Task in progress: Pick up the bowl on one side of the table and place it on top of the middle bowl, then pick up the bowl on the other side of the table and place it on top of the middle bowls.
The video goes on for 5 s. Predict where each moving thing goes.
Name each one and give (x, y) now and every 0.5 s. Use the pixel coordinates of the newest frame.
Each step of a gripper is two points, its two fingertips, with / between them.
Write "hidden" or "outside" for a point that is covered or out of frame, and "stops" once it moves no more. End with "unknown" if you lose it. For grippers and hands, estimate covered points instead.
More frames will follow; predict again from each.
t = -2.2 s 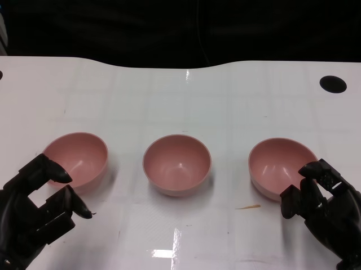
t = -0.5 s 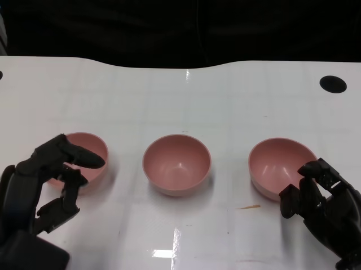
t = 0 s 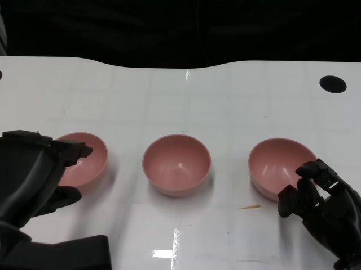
pink bowl: (76, 163) (76, 163) (76, 163) (76, 161) (80, 158) (84, 156) (79, 154) (78, 153) (79, 152) (80, 151) (93, 126)
left gripper: (80, 195)/(91, 150) (79, 203)/(92, 142) (87, 197)/(102, 144) (89, 194)/(106, 151) (95, 191)/(109, 148) (95, 190)/(106, 146) (85, 195)/(97, 155) (85, 196)/(100, 160) (89, 187)/(97, 164) (91, 185)/(97, 165) (99, 163)/(108, 144)

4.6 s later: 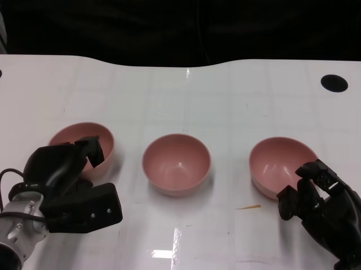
pink bowl: (81, 151) (96, 120) (124, 97) (162, 102) (175, 115) (176, 126) (176, 136) (176, 141) (178, 147) (174, 155) (170, 156)
pink bowl: (177, 165) (177, 165) (177, 165) (177, 165) (177, 165) (177, 163) (176, 161) (175, 160) (175, 160) (173, 160) (171, 160)
left gripper: (91, 184)/(97, 165) (101, 158)/(110, 139) (122, 138)/(136, 120) (155, 141)/(169, 124) (165, 149)/(182, 132) (167, 158)/(184, 142) (168, 167)/(187, 151) (168, 173)/(188, 158) (174, 177)/(193, 154) (184, 192)/(200, 147) (183, 203)/(197, 148)

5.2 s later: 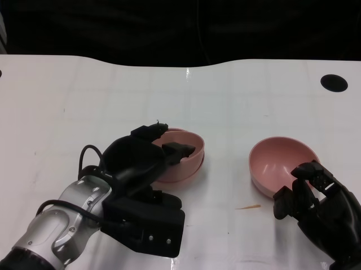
pink bowl: (283, 169) (283, 169) (283, 169) (283, 169) (283, 169) (283, 169) (284, 169) (284, 166) (279, 155) (267, 128) (243, 93)
left gripper: (180, 204)/(195, 148) (181, 195)/(194, 138) (168, 161)/(188, 121) (133, 151)/(158, 143) (115, 173)/(127, 172) (96, 194)/(95, 201) (86, 202)/(83, 210) (78, 200)/(83, 201) (77, 197)/(81, 197) stops
right gripper: (297, 181)/(292, 173) (297, 181)/(292, 173) (298, 180)/(293, 173) (296, 184)/(290, 170) (289, 193)/(279, 163) (281, 203)/(268, 157) (273, 211)/(259, 160) (272, 214)/(258, 169) (268, 191)/(258, 166) (261, 164)/(256, 139) (240, 132)/(235, 108)

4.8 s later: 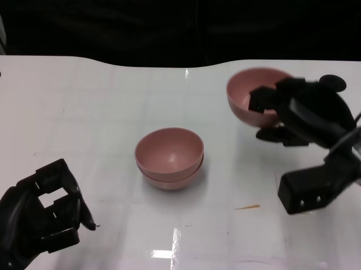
pink bowl: (262, 98) (213, 85) (180, 126) (174, 136) (171, 141) (170, 141) (169, 142) (171, 146) stops
left gripper: (77, 197)/(81, 197) (80, 197)/(83, 197) (84, 199)/(88, 199) stops
right gripper: (257, 135)/(254, 110) (215, 128)/(207, 103) (191, 165)/(177, 142) (186, 174)/(169, 153) (183, 177)/(165, 157) (181, 178)/(162, 157) (179, 180)/(160, 158) (182, 195)/(150, 151) (180, 194)/(145, 146) (183, 181)/(148, 127) (196, 170)/(161, 118)

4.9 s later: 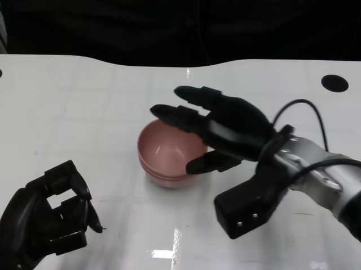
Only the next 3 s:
left gripper: (85, 199)/(90, 199) (81, 198)/(86, 198) (77, 198)/(82, 197) (73, 199)/(78, 199) (72, 199)/(76, 200) stops
right gripper: (187, 169)/(151, 109) (229, 177)/(202, 153) (265, 184)/(250, 188) (271, 188)/(278, 190) (273, 190)/(280, 189) (276, 190)/(283, 190) (280, 191)/(285, 191)

